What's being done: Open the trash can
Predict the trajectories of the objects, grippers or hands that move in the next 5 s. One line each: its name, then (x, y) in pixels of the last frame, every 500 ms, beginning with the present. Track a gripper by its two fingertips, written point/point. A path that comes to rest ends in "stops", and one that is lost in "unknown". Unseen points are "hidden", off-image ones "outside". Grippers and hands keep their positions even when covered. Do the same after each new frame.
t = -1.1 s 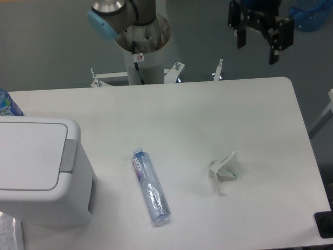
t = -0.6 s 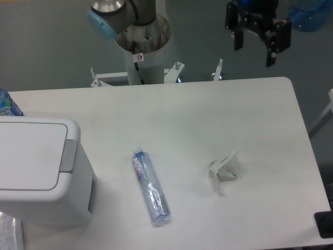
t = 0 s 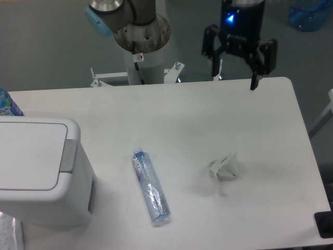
gripper: (253, 88)/(216, 76) (226, 117)/(186, 108) (183, 138)/(141, 133) (154, 153)/(112, 148) (129, 160)/(87, 155) (119, 162)/(77, 157) (115, 166)/(73, 160) (116, 167)/(74, 162) (116, 168)/(75, 162) (116, 169)/(75, 164) (151, 159)/(103, 158)

